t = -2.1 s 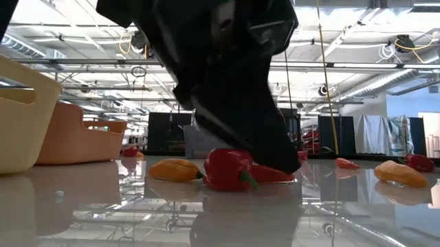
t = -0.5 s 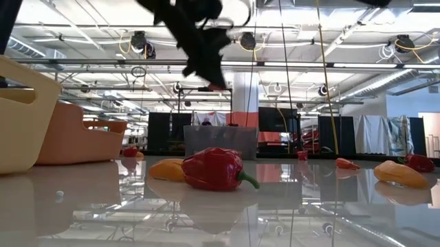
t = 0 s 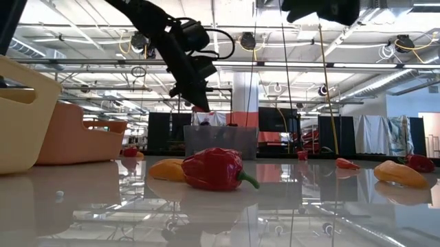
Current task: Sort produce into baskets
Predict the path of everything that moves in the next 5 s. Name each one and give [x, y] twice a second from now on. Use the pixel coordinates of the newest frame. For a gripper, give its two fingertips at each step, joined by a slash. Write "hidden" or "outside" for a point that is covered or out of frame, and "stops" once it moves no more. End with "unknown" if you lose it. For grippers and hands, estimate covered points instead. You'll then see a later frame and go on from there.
small orange-red pepper: [346, 164] [346, 164] [346, 164] [346, 164] [346, 164] [346, 164] [352, 165] [310, 164] [305, 163] stops
robot's left gripper: [207, 110]/[208, 110] [207, 111]/[210, 110] [203, 107]/[208, 105] [183, 71]/[188, 64] [156, 59]/[161, 50] [153, 57]/[158, 47] [150, 54]/[155, 44] [146, 61]/[149, 47] [144, 52]/[146, 37] stops
robot's right gripper: [282, 14]/[286, 23] [264, 31]/[270, 39] [307, 75]/[317, 80] [321, 123]/[339, 126] [326, 155]/[345, 157] [328, 167]/[343, 169] [333, 168]/[335, 168] [274, 119]/[274, 119] [279, 108]/[282, 110] [283, 132]/[301, 140] [293, 158]/[313, 164]

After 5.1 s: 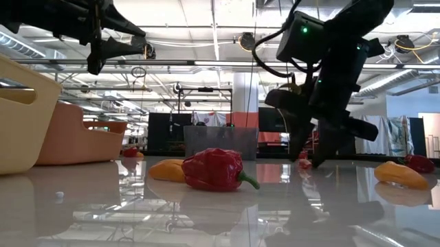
small orange-red pepper: [305, 163] [301, 153] [273, 117] [236, 103] [229, 123] hidden hidden hidden hidden hidden hidden
small orange pepper: [138, 155] [138, 155] [138, 155] [138, 155] [138, 155] [138, 155] [138, 155] [138, 155] [136, 154] [134, 154] [176, 114]
small red bell pepper: [130, 152] [130, 152] [130, 152] [130, 152] [130, 152] [130, 152] [130, 152] [130, 152] [124, 152] [120, 152] [120, 152]
robot's left gripper: [144, 50]/[146, 35] [144, 49]/[146, 33] [141, 59]/[143, 44] [134, 75]/[139, 62] [130, 86]/[135, 74] [126, 93]/[133, 87] [137, 128]/[142, 128] [138, 145]/[141, 149] [137, 154]/[138, 158] [140, 155]/[140, 155] [174, 118]/[174, 118]
robot's right gripper: [292, 164]/[312, 170] [300, 168]/[305, 169] [259, 108]/[260, 108] [229, 102]/[231, 102] [219, 117]/[225, 120] [224, 103]/[231, 106] [219, 95]/[228, 98] [227, 96]/[235, 100] [229, 97]/[237, 100] [229, 96]/[237, 100] [248, 87]/[256, 90]

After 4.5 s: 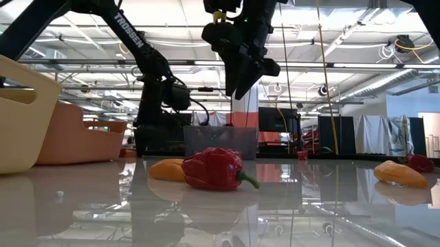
small orange pepper: [134, 154] [176, 114] hidden hidden hidden hidden hidden hidden hidden hidden hidden
orange pepper: [175, 170] [175, 170] [175, 170] [175, 170] [175, 170] [175, 170] [175, 170] [175, 170] [174, 170] [170, 147] [183, 90]
robot's left gripper: [140, 155]/[140, 155] [174, 118]/[174, 118] [222, 92]/[223, 92] [218, 106]/[220, 106] [218, 94]/[226, 89] [200, 31]/[204, 18] outside outside outside outside outside
robot's right gripper: [229, 96]/[237, 100] [248, 87]/[256, 90] [270, 78]/[277, 80] [284, 72]/[290, 74] [307, 62]/[308, 65] outside/[247, 16] [140, 60]/[168, 82] [133, 156]/[174, 160] [159, 176]/[182, 175] [147, 152]/[149, 152] [177, 94]/[178, 94]

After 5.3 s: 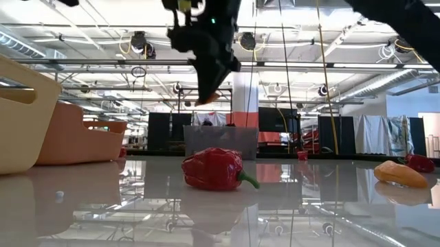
orange pepper: [207, 99] [224, 105] [231, 110] hidden hidden hidden hidden hidden hidden hidden hidden
orange pepper: [400, 174] [400, 174] [400, 174] [400, 174] [400, 174] [400, 174] [400, 174] [393, 176] [371, 152] [324, 126] [264, 112]
robot's left gripper: [76, 5]/outside [133, 25]/[139, 9] [183, 25]/[193, 9] [190, 11]/outside [193, 15]/outside [173, 4]/outside outside outside outside outside [174, 26]/[166, 9]
robot's right gripper: [204, 103]/[204, 103] [225, 108]/[225, 108] [227, 115]/[227, 115] [230, 116]/[233, 117] [255, 79]/[260, 83] [300, 53]/[314, 58] [333, 94]/[369, 101] [371, 183]/[414, 187] [380, 182]/[391, 183] [289, 103]/[290, 103] [234, 104]/[234, 104]

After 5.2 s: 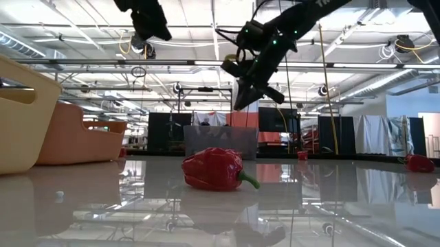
robot's left gripper: [170, 39]/[165, 25] [180, 48]/[182, 37] [202, 84]/[203, 78] [228, 134]/[223, 135] [231, 162]/[227, 164] [229, 165]/[229, 165] [207, 91]/[207, 85] outside outside outside [98, 72]/[107, 70]
robot's right gripper: [235, 110]/[236, 110] [233, 109]/[238, 112] [267, 100]/[272, 104] [312, 54]/[319, 58] [330, 39]/[335, 44] [332, 38]/[336, 42] [321, 32]/[323, 38] [294, 20]/[294, 26] [283, 15]/[283, 21] [290, 19]/[289, 25] [291, 16]/[292, 23]

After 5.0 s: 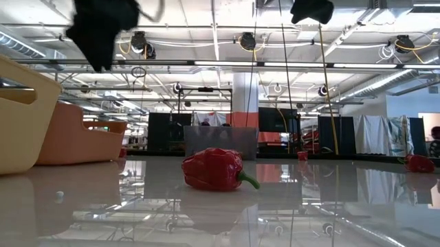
small red bell pepper: [120, 152] [120, 152] [121, 153] [122, 153] [120, 140] [116, 119] [113, 102] hidden hidden hidden hidden
robot's left gripper: [98, 72]/[107, 70] [111, 121]/[126, 123] [111, 142]/[127, 144] [115, 150]/[131, 153] [116, 155]/[131, 157] [127, 146]/[132, 147] [105, 94]/[110, 91] outside outside [114, 43]/[69, 8] [253, 84]/[249, 71]
robot's right gripper: [291, 16]/[292, 23] [292, 10]/[295, 19] [294, 9]/[295, 17] [300, 13]/[301, 21] [300, 13]/[301, 21] [300, 13]/[301, 21] [296, 10]/[296, 18] [287, 4]/[286, 11] [282, 15]/[280, 22] [300, 19]/[298, 28] [360, 21]/[356, 29]

